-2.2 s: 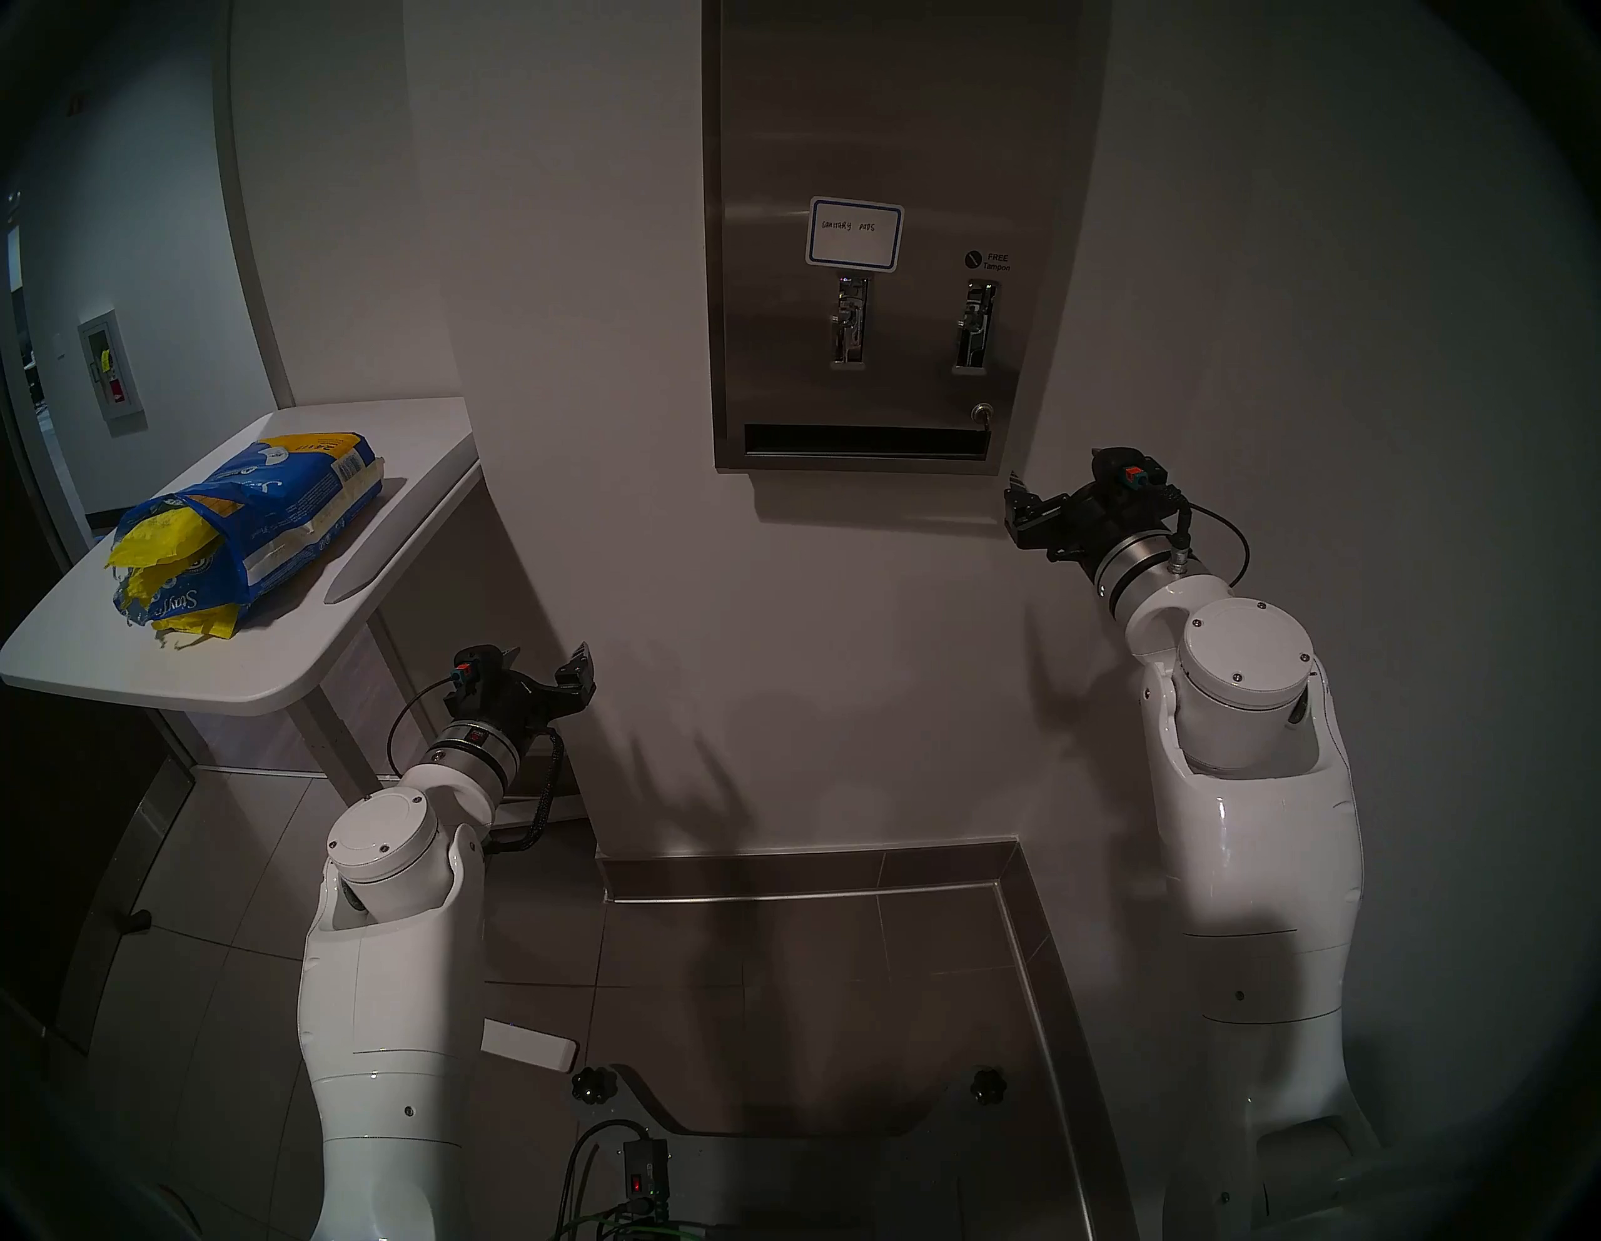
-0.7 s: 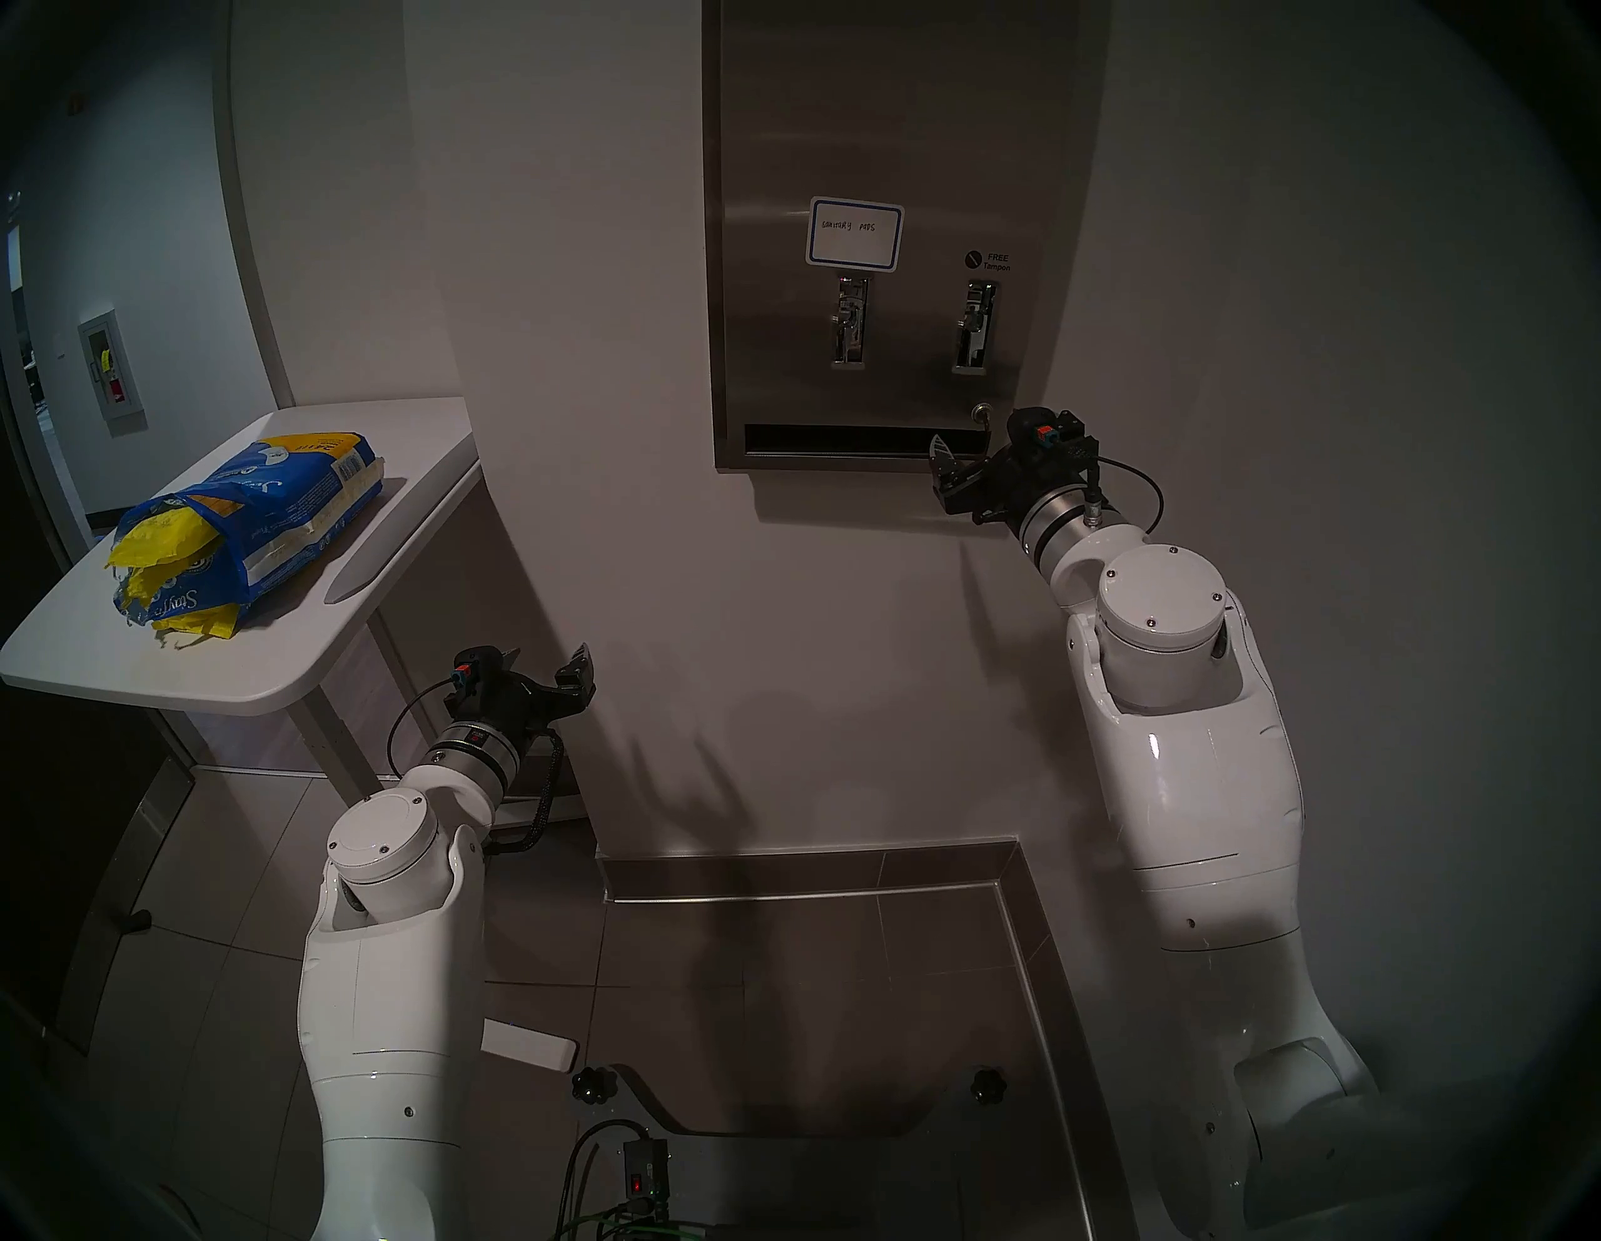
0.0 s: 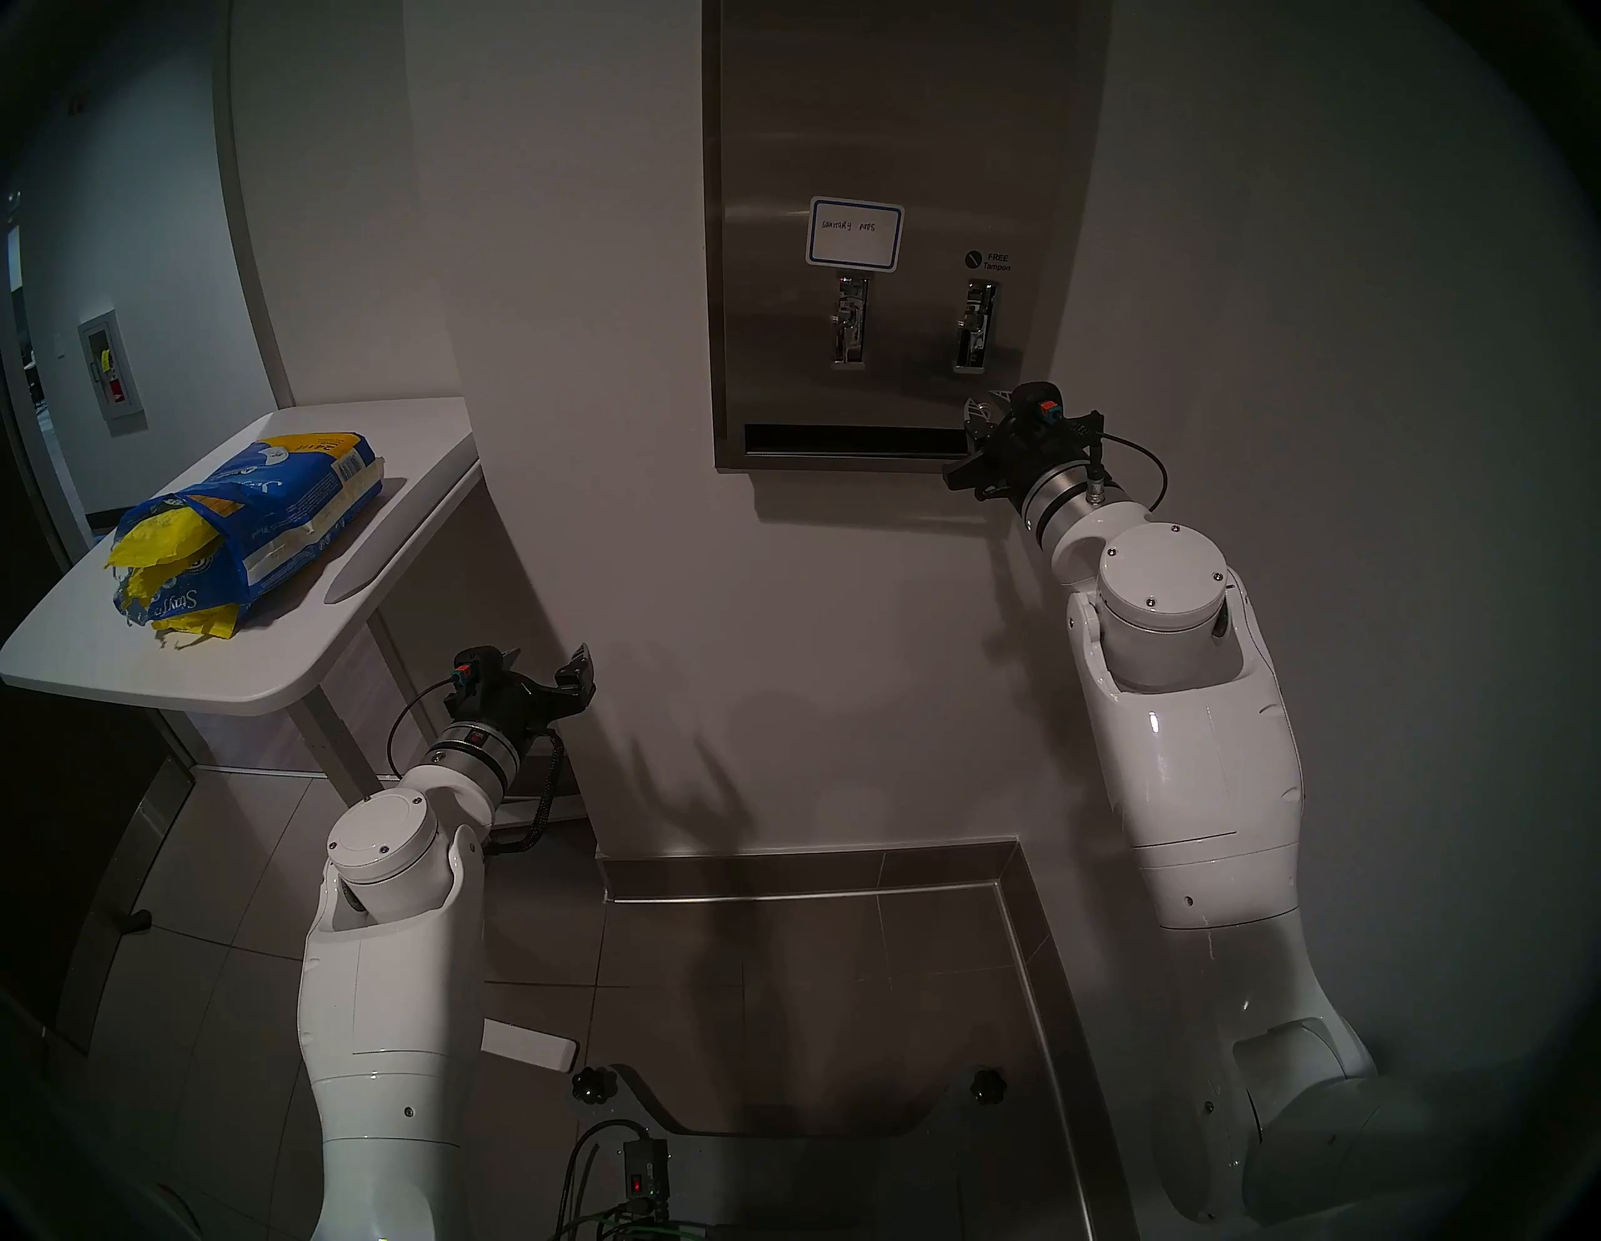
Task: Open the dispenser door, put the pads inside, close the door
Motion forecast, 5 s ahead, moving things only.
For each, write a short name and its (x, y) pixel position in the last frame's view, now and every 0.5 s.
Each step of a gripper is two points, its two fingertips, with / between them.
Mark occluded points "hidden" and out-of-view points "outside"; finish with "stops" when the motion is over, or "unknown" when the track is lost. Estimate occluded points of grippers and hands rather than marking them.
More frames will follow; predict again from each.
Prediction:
robot's right gripper: (1015, 410)/(978, 423) (1013, 418)/(982, 429) (1015, 423)/(979, 436) (1013, 429)/(979, 441) (1010, 432)/(991, 438) (1003, 435)/(1001, 436) (1007, 442)/(1005, 442) (1010, 451)/(1008, 451) (1013, 462)/(1011, 463) (1028, 463)/(1026, 464) (1049, 461)/(1027, 468)

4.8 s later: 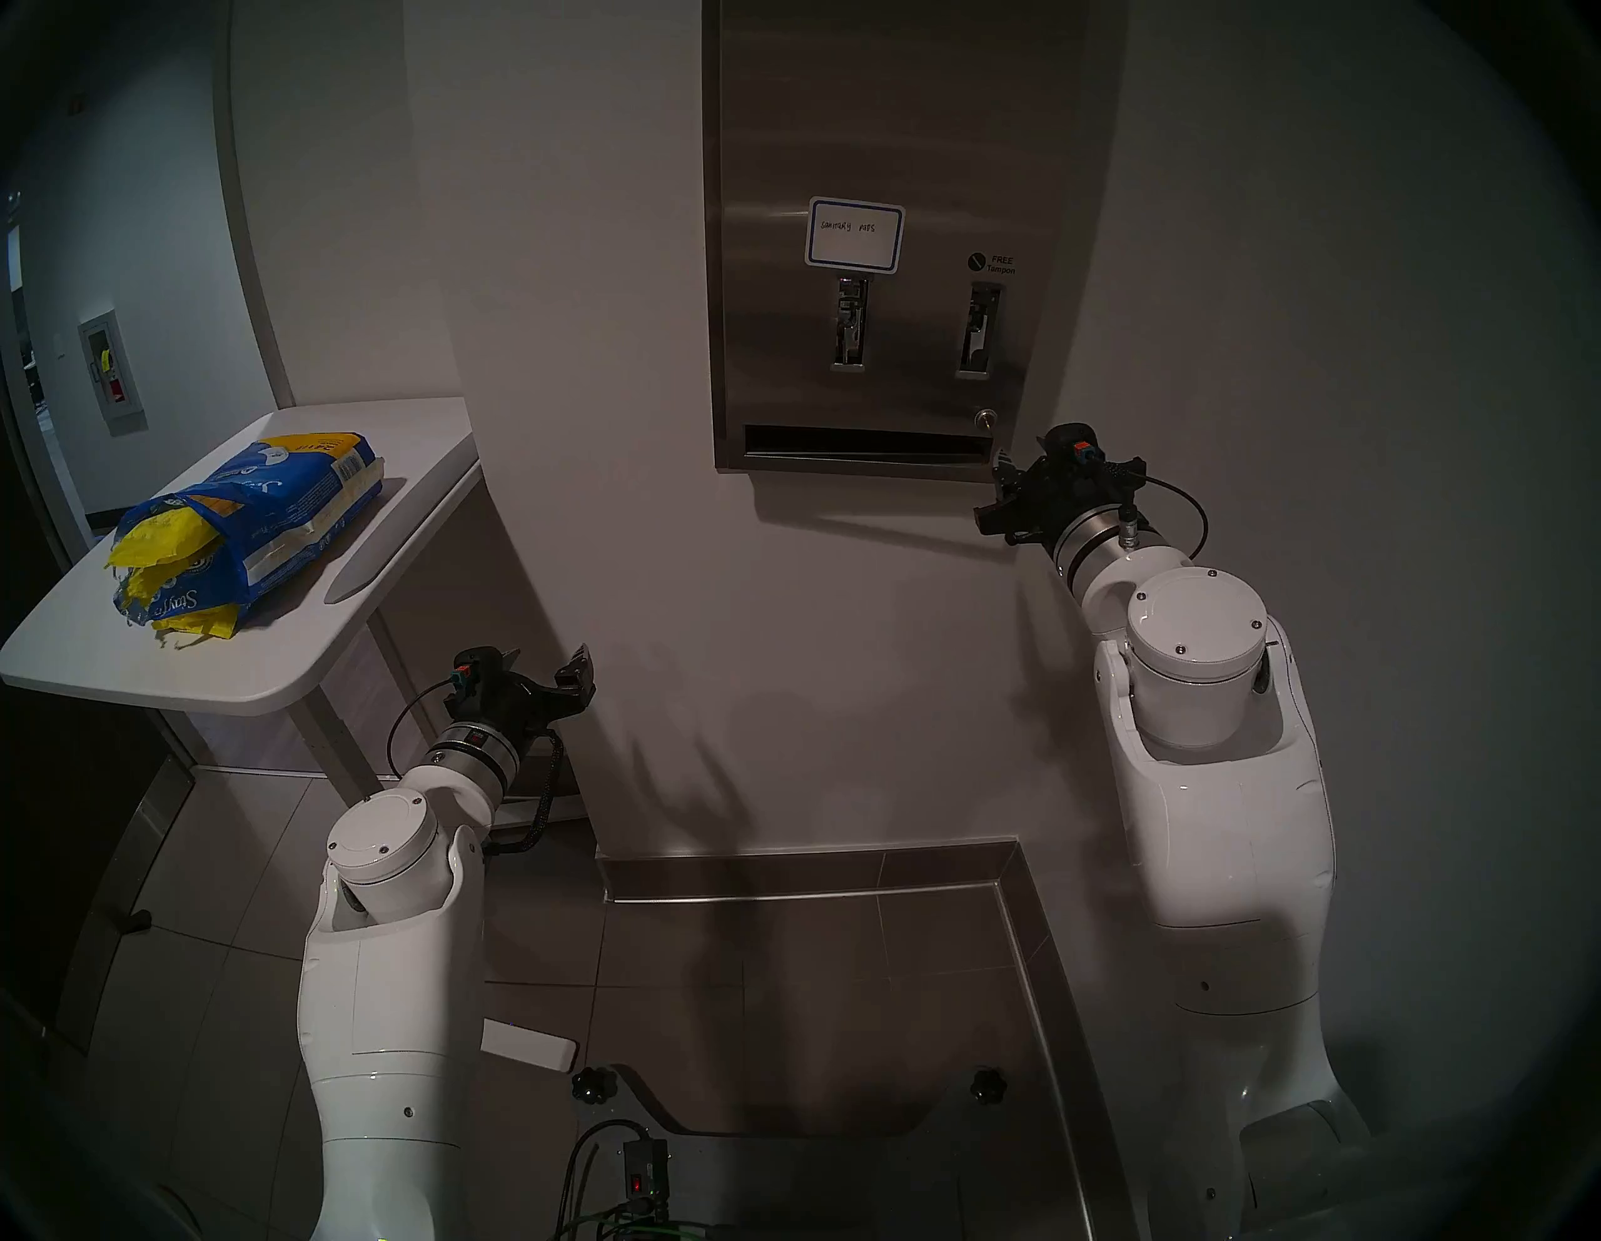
robot's right gripper: (1036, 462)/(1034, 463) (1062, 476)/(1007, 493) (1040, 484)/(1006, 495) (1050, 467)/(1027, 475) (1044, 478)/(1042, 479) (1059, 475)/(1057, 476) (1061, 469)/(1060, 469) (1037, 459)/(1035, 460) (1024, 450)/(1022, 451) (1027, 460)/(1025, 461) (1031, 485)/(1029, 486)

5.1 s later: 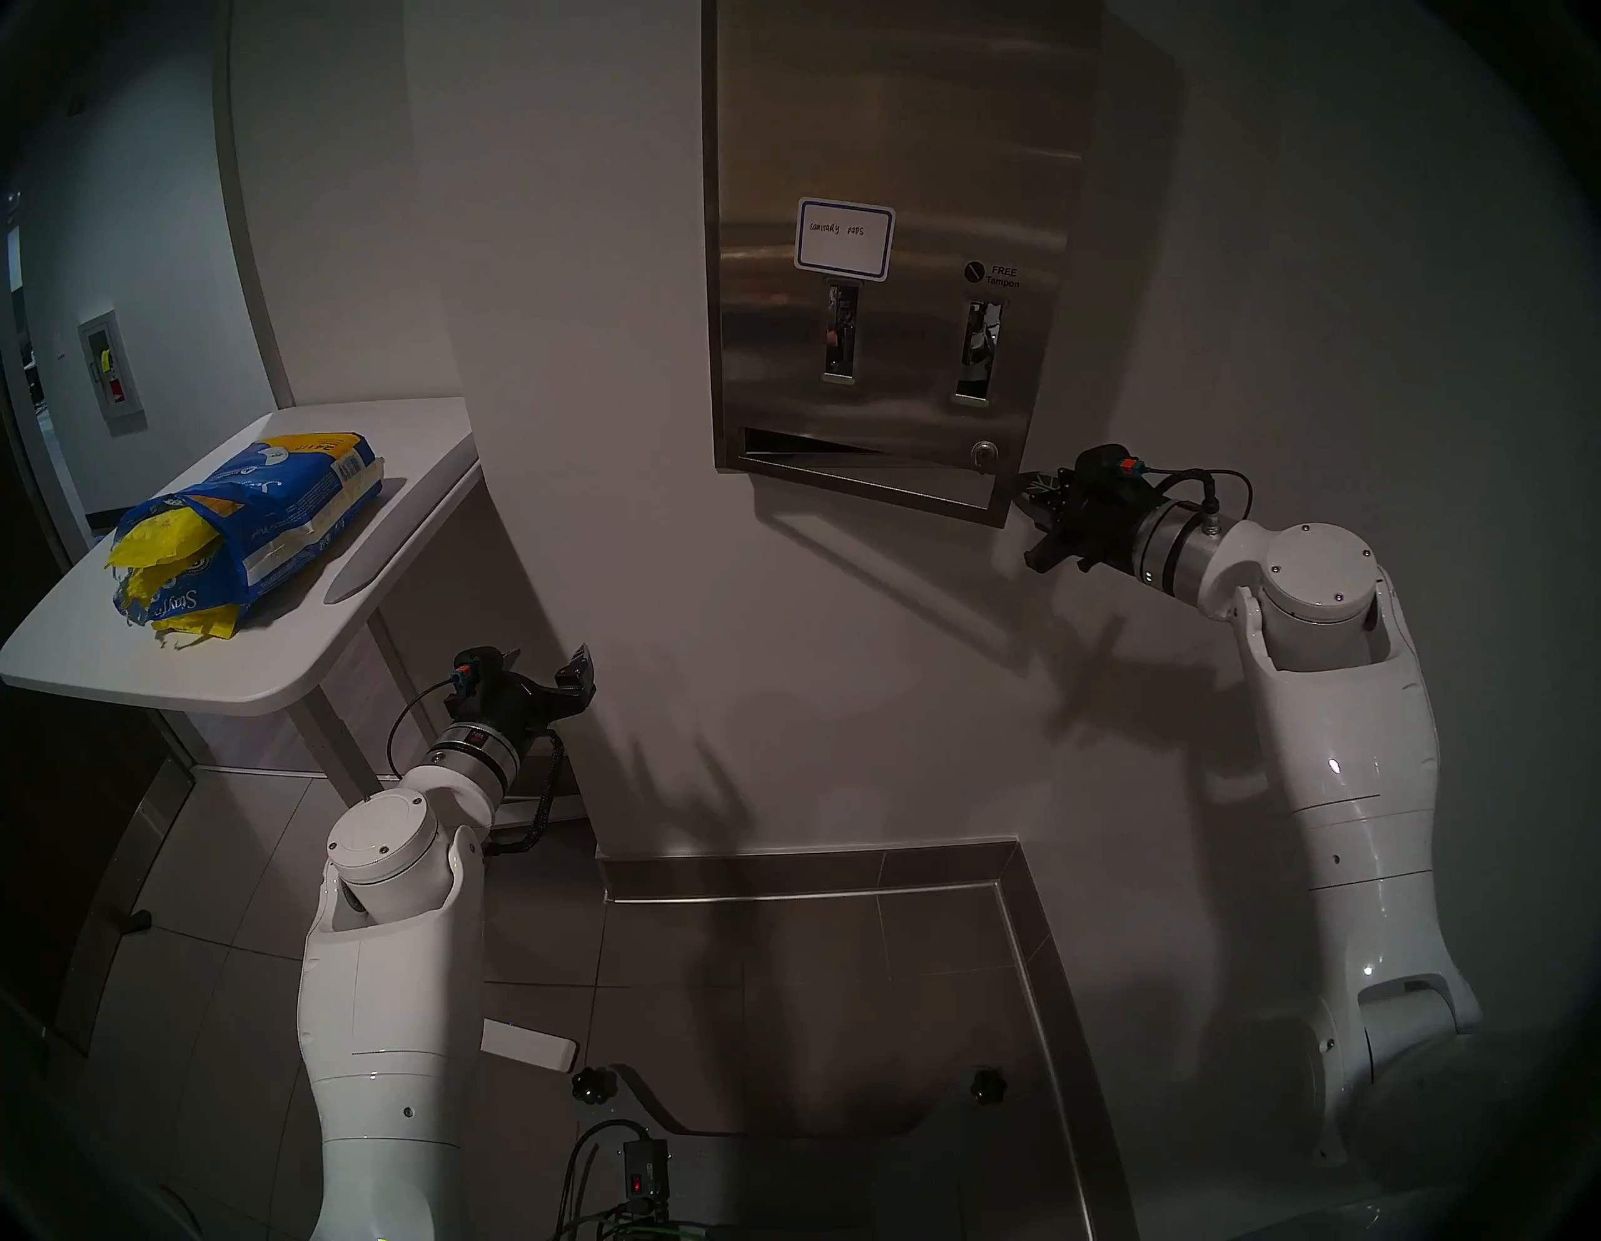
stainless steel dispenser door: (893, 240) (883, 245) (883, 245) (886, 245) (886, 245) (879, 248) (872, 253) (869, 254) (866, 256) (859, 259) (829, 268)
robot's right gripper: (1035, 491)/(1034, 493) (1056, 497)/(1054, 498) (1069, 464)/(1067, 465) (1032, 441)/(1031, 442) (1041, 411)/(1040, 412) (1022, 385)/(1021, 386) (1017, 355)/(1016, 355) (1004, 330)/(1003, 330) (966, 318)/(966, 318) (968, 293)/(968, 293) (916, 260)/(916, 259)

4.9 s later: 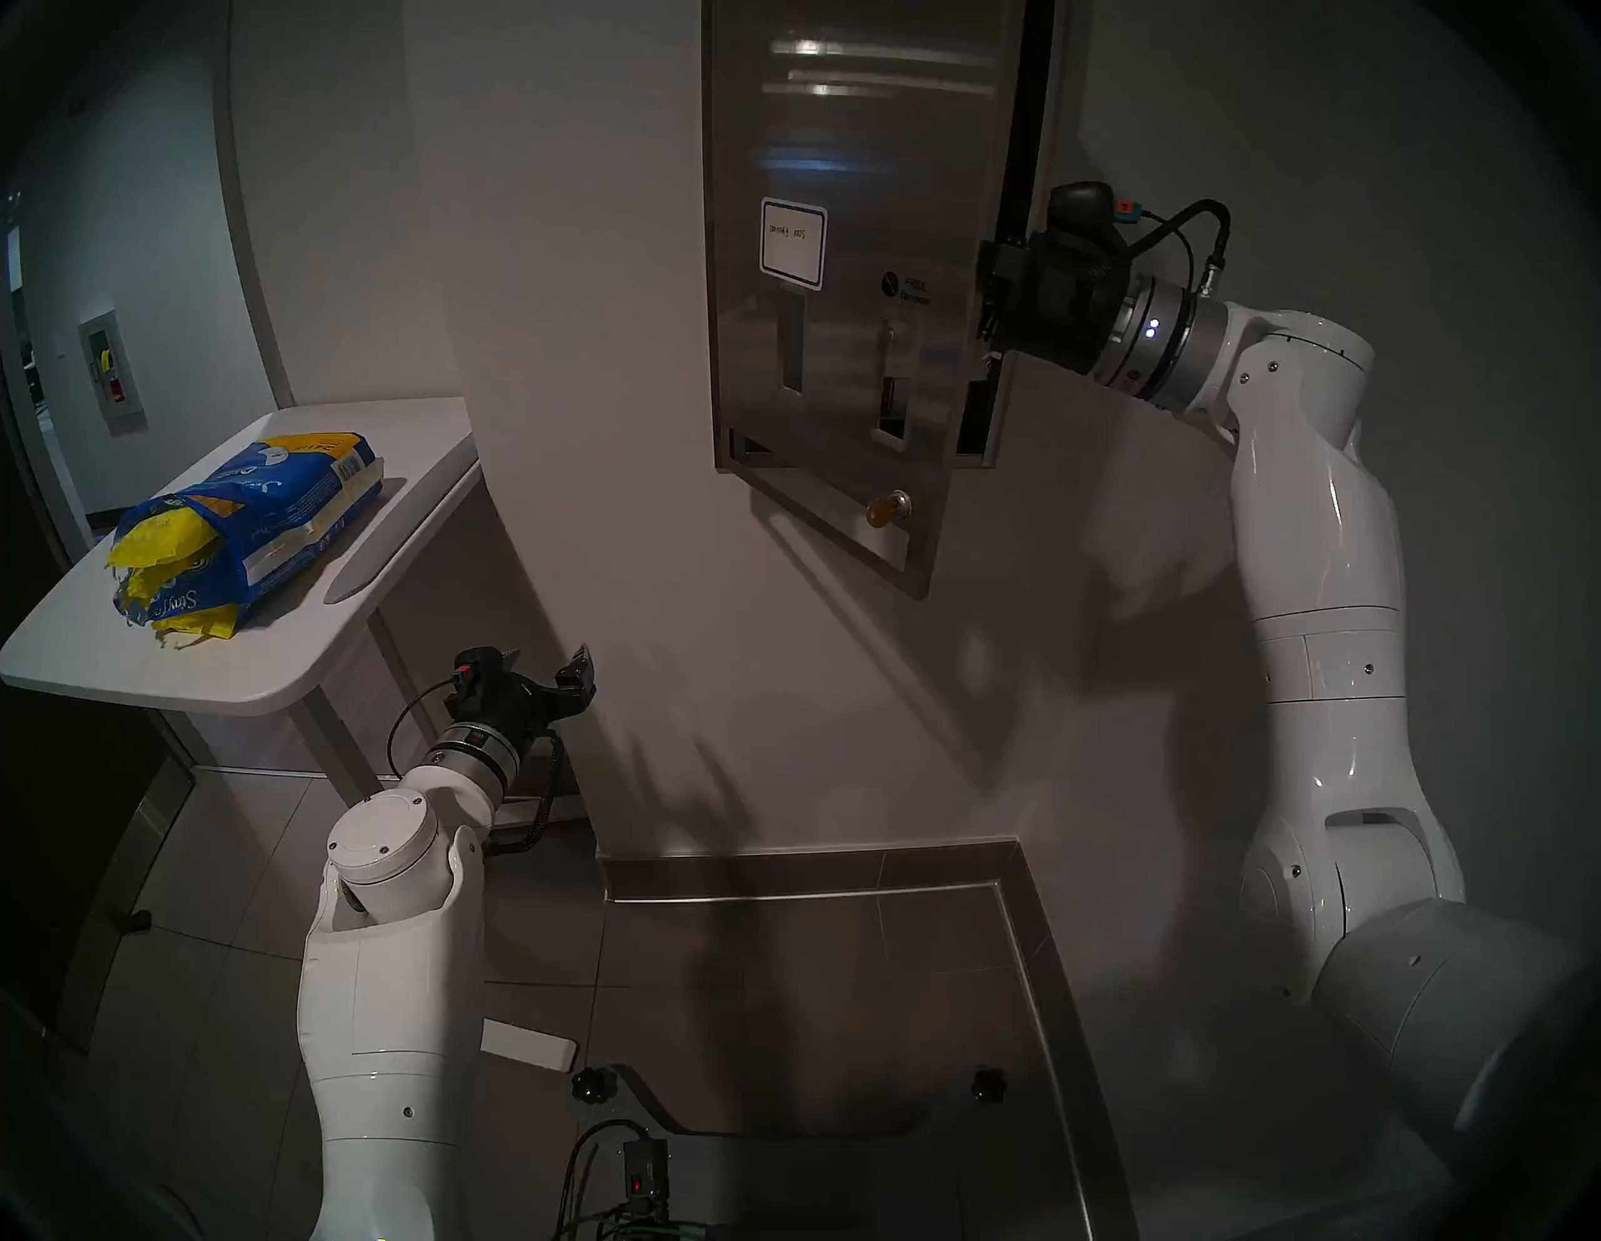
stainless steel dispenser door: (841, 265) (783, 280) (743, 290) (732, 290) (693, 289) (653, 281) (594, 262) (559, 247) (563, 233) stops
robot's right gripper: (929, 266)/(929, 265) (873, 244)/(873, 243) (833, 206)/(832, 205) (802, 252)/(801, 252) (751, 254)/(750, 254) (726, 251)/(725, 251) (668, 267)/(667, 267) (650, 232)/(648, 233) stops

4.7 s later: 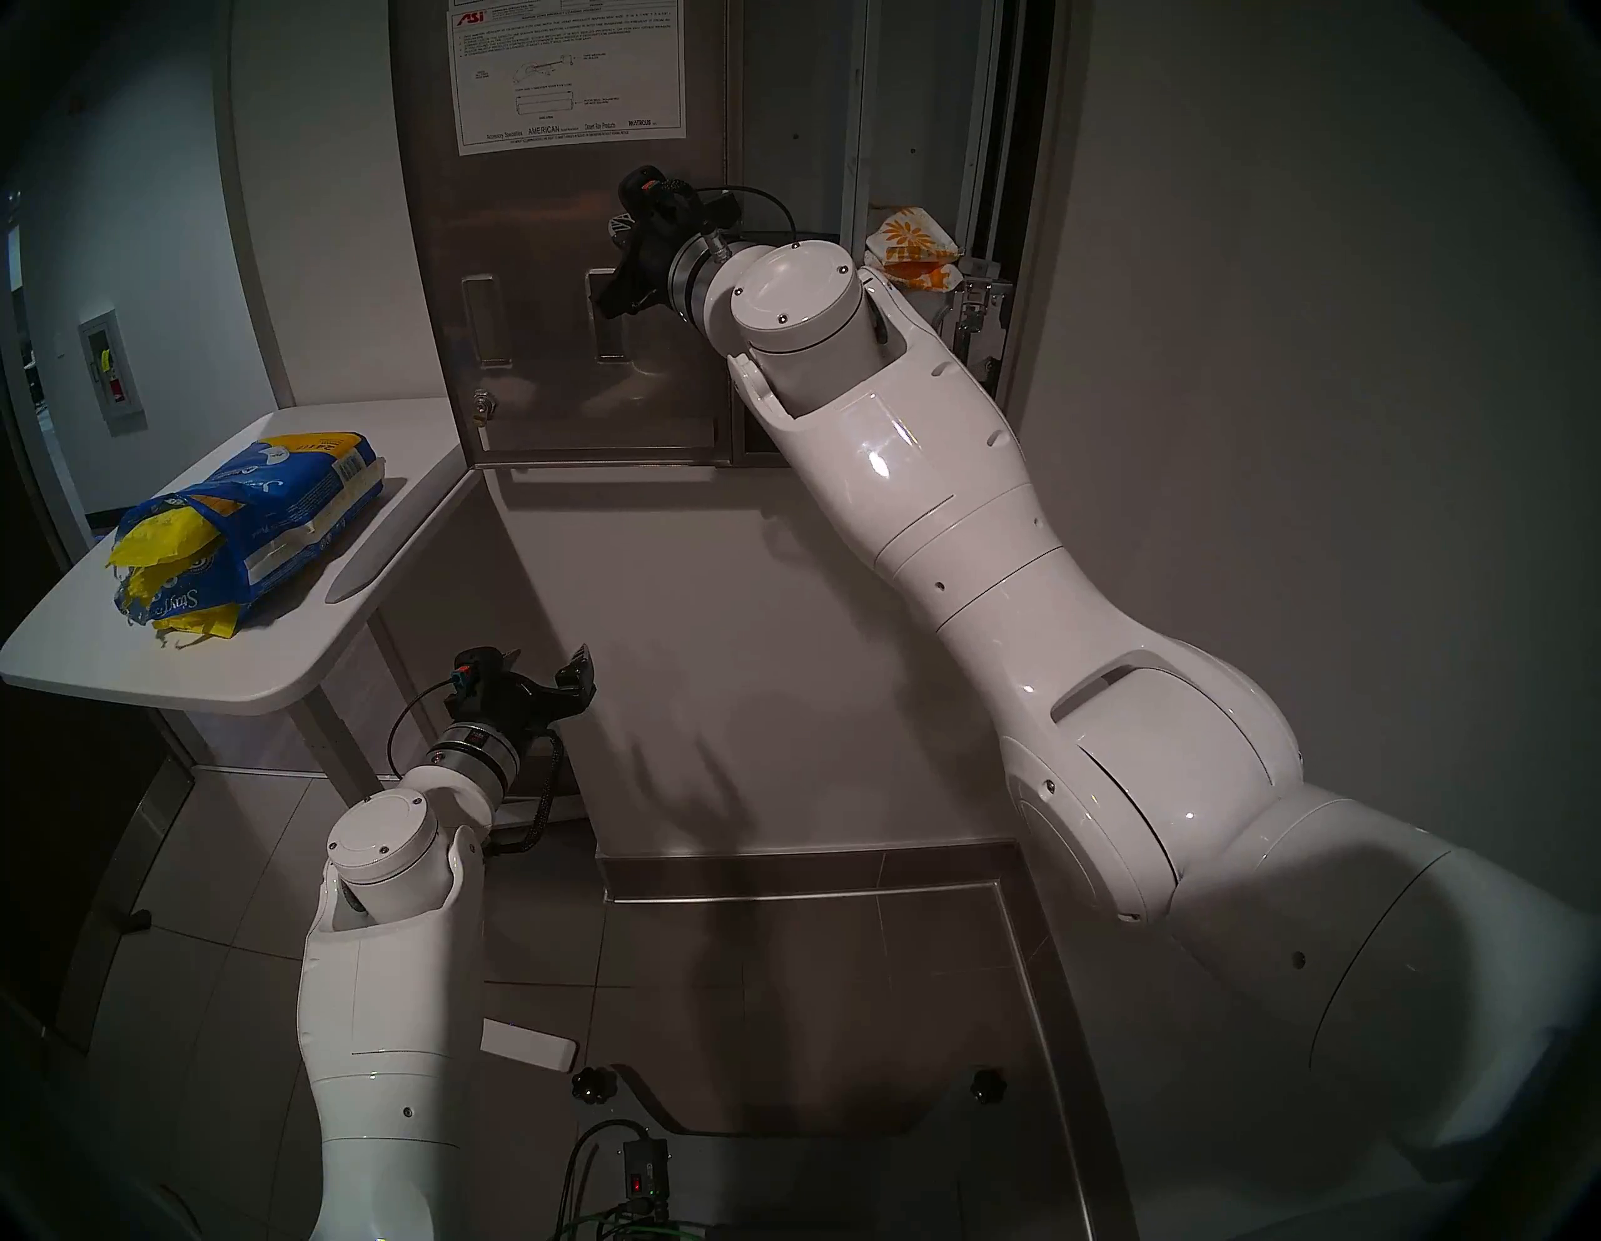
robot's right gripper: (636, 232)/(634, 233) (676, 229)/(674, 230) (765, 212)/(763, 213) (907, 178)/(905, 178) (1032, 168)/(1029, 169) (1100, 219)/(1098, 220) (1119, 313)/(1117, 313) (1116, 397)/(1113, 397) (1113, 437)/(1111, 437) (1112, 460)/(1105, 461) (1116, 461)/(1104, 462)

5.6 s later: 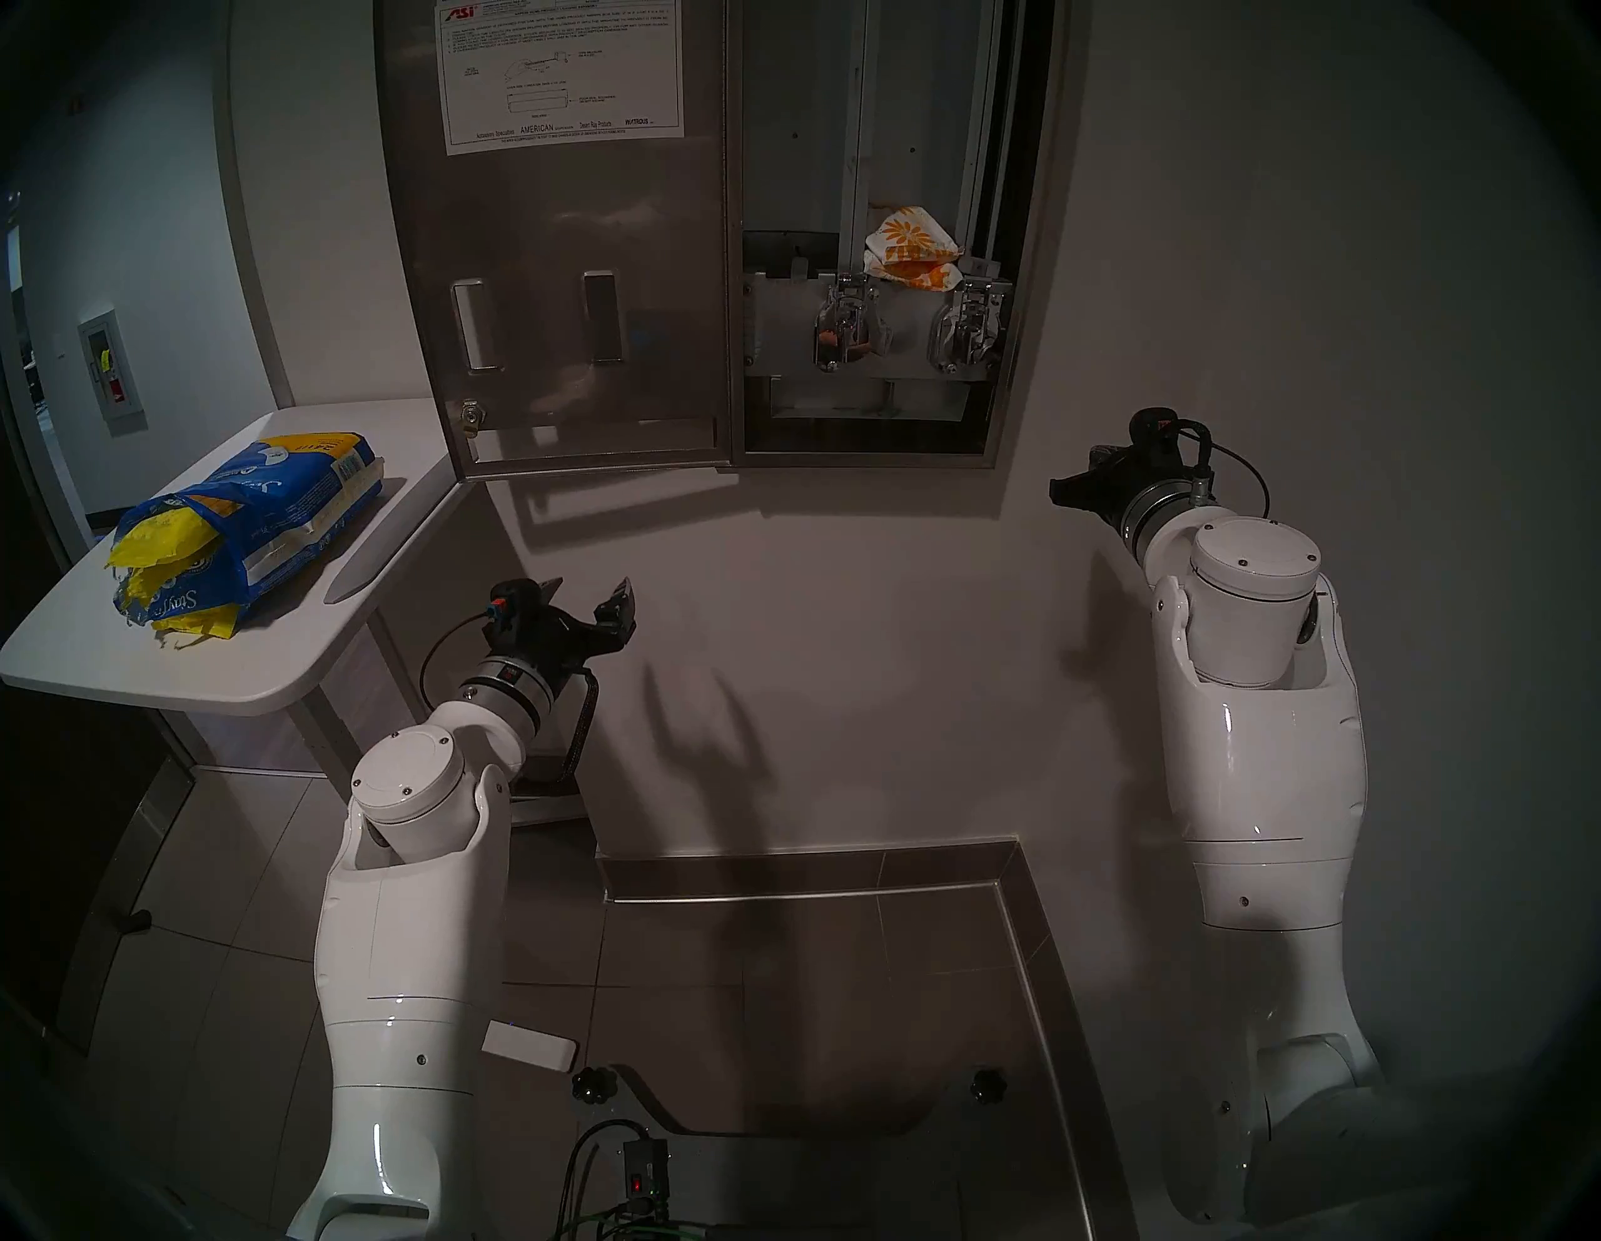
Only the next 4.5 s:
robot's left gripper: (546, 597)/(613, 599) (503, 511)/(577, 515) (463, 452)/(541, 465) (403, 399)/(485, 426) (371, 361)/(458, 384) (364, 359)/(452, 379) (369, 349)/(459, 377) (361, 321)/(461, 393) (313, 380)/(400, 496) (229, 435)/(296, 562)

